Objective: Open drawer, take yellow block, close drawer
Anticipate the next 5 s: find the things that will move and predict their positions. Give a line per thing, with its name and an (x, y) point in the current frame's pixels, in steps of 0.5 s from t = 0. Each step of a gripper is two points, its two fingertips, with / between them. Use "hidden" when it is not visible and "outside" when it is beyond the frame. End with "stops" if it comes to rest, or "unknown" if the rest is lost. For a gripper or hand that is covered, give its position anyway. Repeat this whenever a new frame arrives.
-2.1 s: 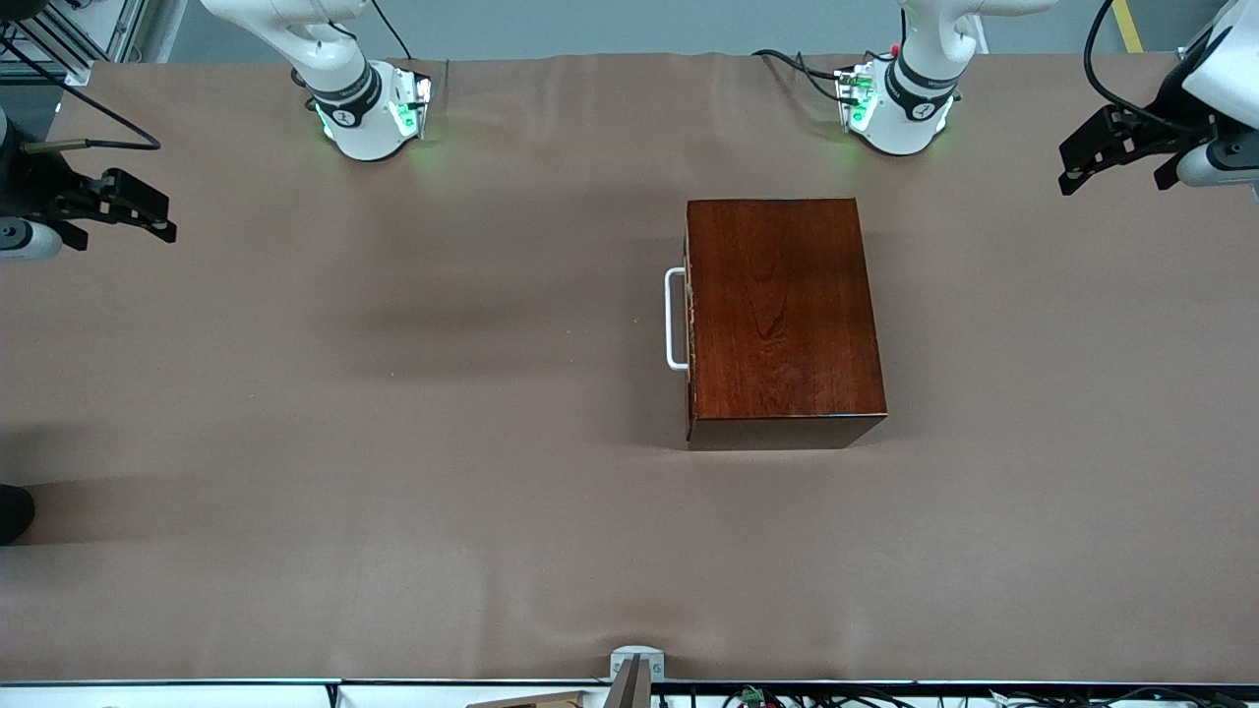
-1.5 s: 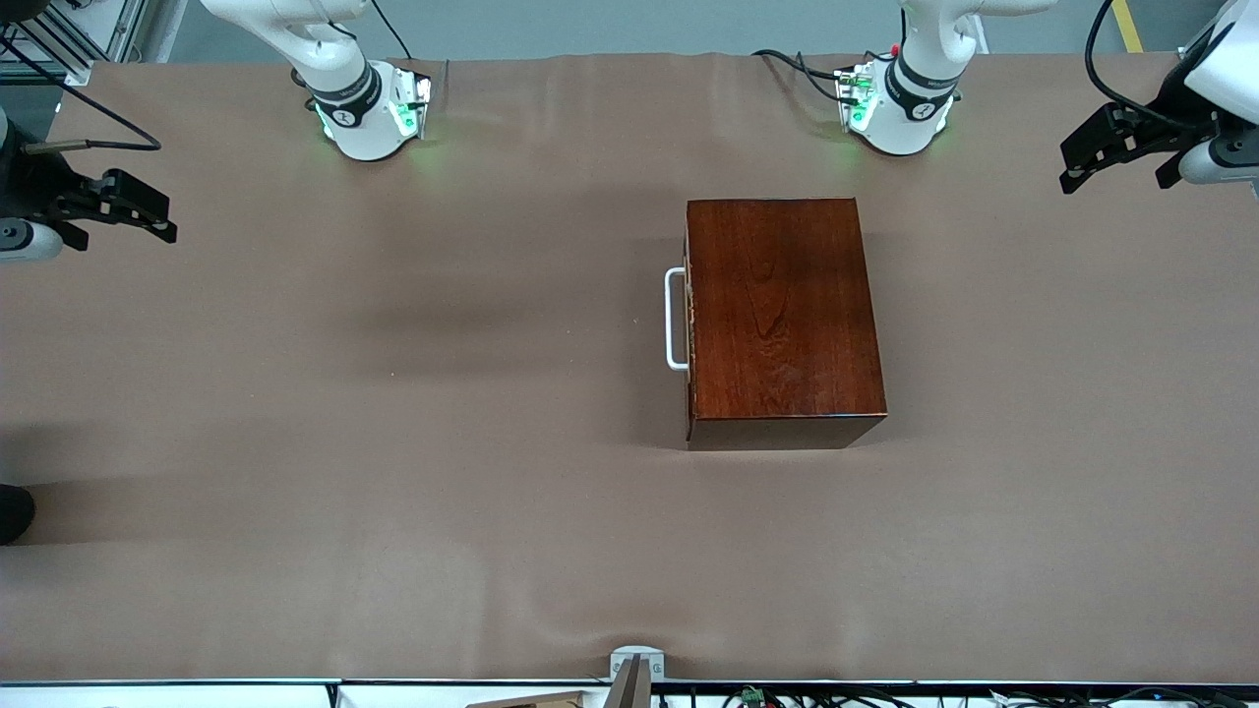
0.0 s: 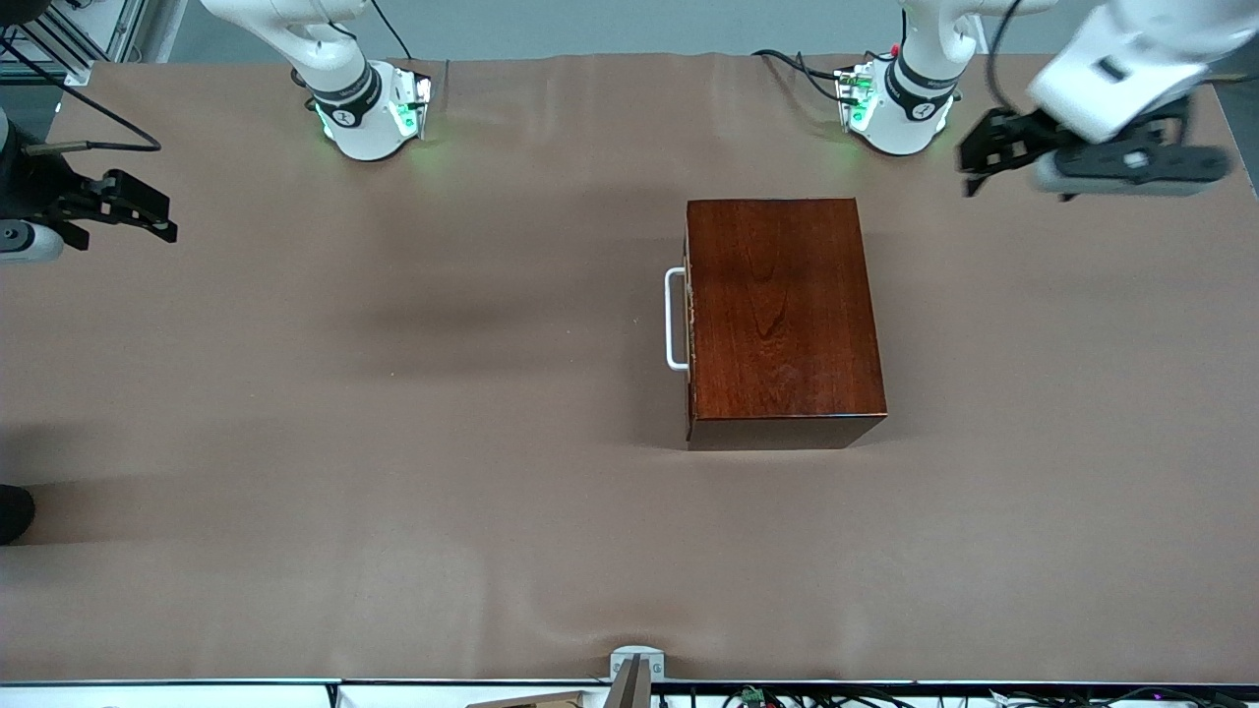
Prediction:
wooden drawer with white handle: (767, 321) (767, 321) (767, 321) (767, 321) (767, 321) (765, 321) (754, 321) (747, 321) (740, 321) (733, 321) (726, 321)
robot's left gripper: (966, 192)/(1054, 196) (757, 242)/(834, 246) (629, 308)/(692, 307) (610, 326)/(665, 320) (616, 327)/(668, 316) (620, 329)/(671, 316) (601, 334)/(652, 319) (584, 338)/(636, 320) (570, 338)/(623, 321) stops

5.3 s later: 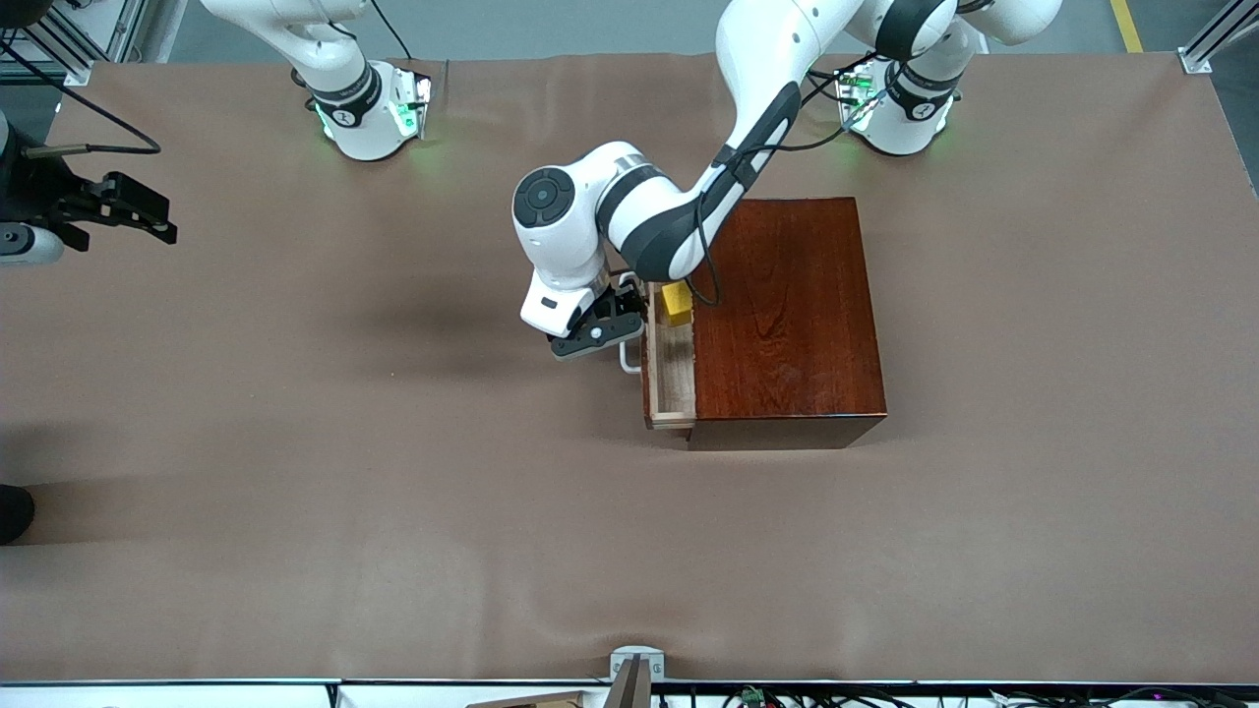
wooden drawer with white handle: (722, 321) (680, 321) (651, 321) stops
yellow block: (679, 301) (648, 298) (624, 299) (620, 301) hidden (620, 301) stops
robot's left gripper: (573, 340)/(625, 322) (510, 329)/(564, 317) (492, 324)/(549, 312) (520, 334)/(578, 317) (713, 324)/(784, 296) (944, 328)/(1029, 307) (1097, 290)/(1189, 275) (1109, 235)/(1200, 222) stops
robot's right gripper: (91, 243)/(171, 236) (91, 243)/(171, 236) (90, 243)/(171, 236) (93, 246)/(173, 239) (132, 241)/(208, 243) (222, 236)/(286, 259) (292, 237)/(351, 271) (365, 248)/(413, 292) (464, 253)/(503, 302) (560, 249)/(586, 302) (596, 257)/(613, 311)

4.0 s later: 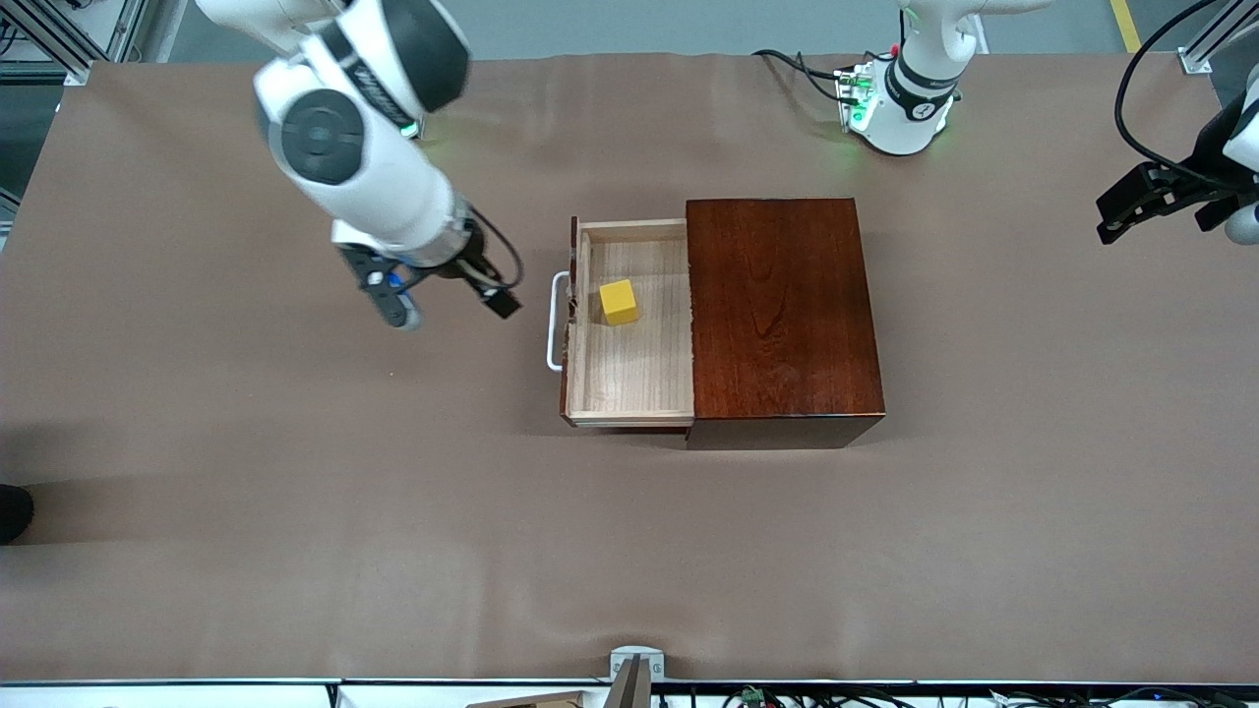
yellow block: (620, 301) (620, 301) (620, 301) (619, 301) (618, 302) (618, 305) (598, 320) (540, 346) (455, 367) (356, 386) (286, 406)
robot's left gripper: (1106, 237)/(1197, 224) (1110, 238)/(1201, 225) (1107, 238)/(1197, 225) (1105, 238)/(1196, 225) (1106, 238)/(1197, 225) (1106, 239)/(1197, 226) (1106, 239)/(1197, 226) (1094, 238)/(1183, 227) (1021, 232)/(1108, 225) (782, 228)/(860, 220) (574, 260)/(640, 244)
robot's right gripper: (473, 252)/(510, 302) (563, 249)/(588, 302) (596, 258)/(613, 311) (604, 270)/(620, 322) (617, 274)/(630, 322) (624, 286)/(633, 316) (620, 293)/(629, 326) (554, 327)/(568, 361) (443, 349)/(466, 379) (341, 374)/(372, 390) (263, 394)/(296, 400)

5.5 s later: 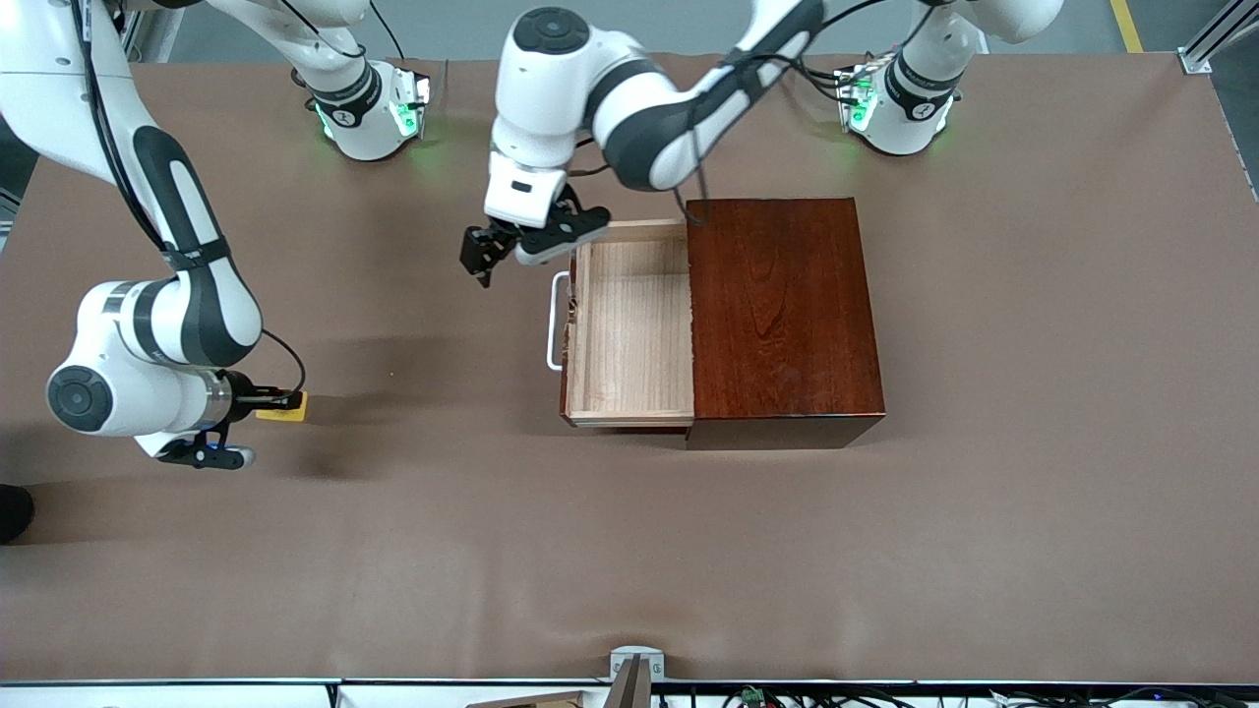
wooden drawer with white handle: (649, 321) (649, 321) (649, 321) (649, 321) (653, 321) (671, 321) (714, 321) (752, 321) (766, 321) stops
robot's left gripper: (481, 283)/(533, 260) (466, 304)/(509, 279) (480, 323)/(516, 296) (500, 333)/(532, 302) (512, 340)/(544, 307) (533, 345)/(563, 309) (585, 350)/(610, 307) (629, 352)/(649, 304) (642, 352)/(659, 302) (702, 313)/(745, 256) (927, 279)/(995, 232)
robot's right gripper: (264, 393)/(295, 396) (284, 388)/(313, 390) (279, 379)/(320, 381) (263, 382)/(315, 383) (248, 387)/(308, 383) (179, 341)/(253, 337) (142, 289)/(221, 285) (108, 248)/(191, 245) (104, 241)/(184, 242) stops

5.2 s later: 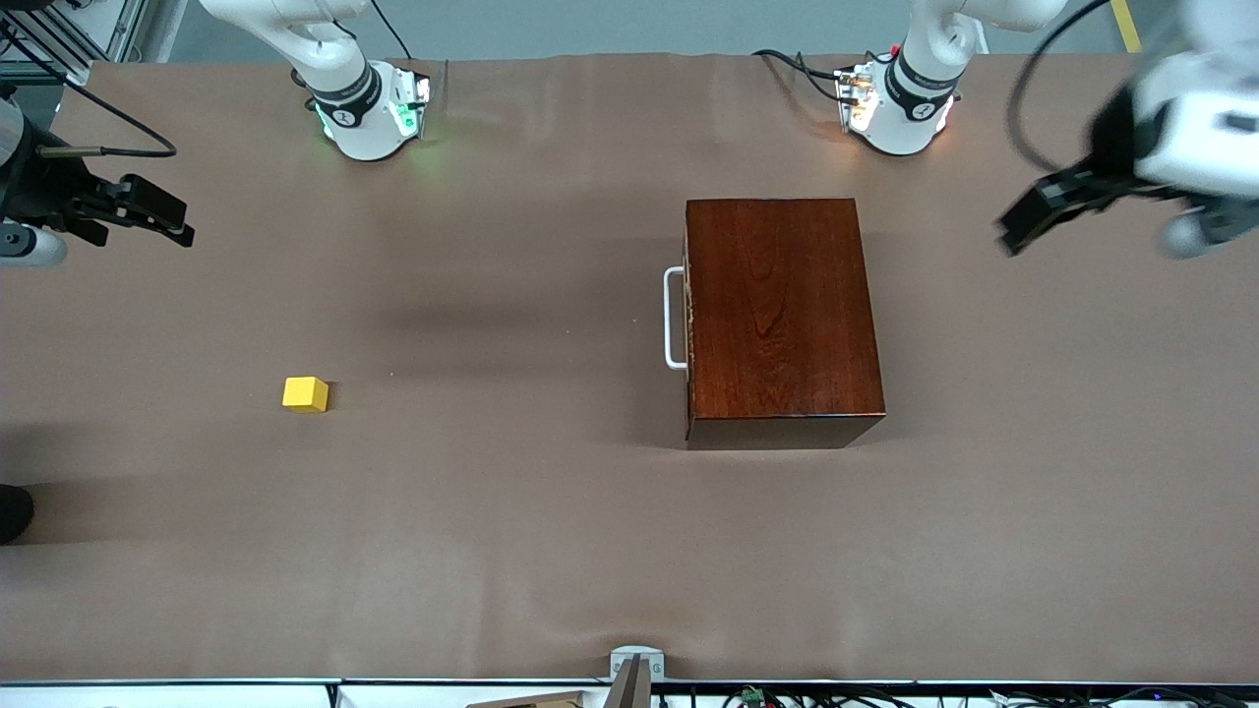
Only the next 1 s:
robot's left gripper: (1018, 246)/(1097, 207) (1161, 197)/(1248, 174) (1068, 169)/(1155, 158)

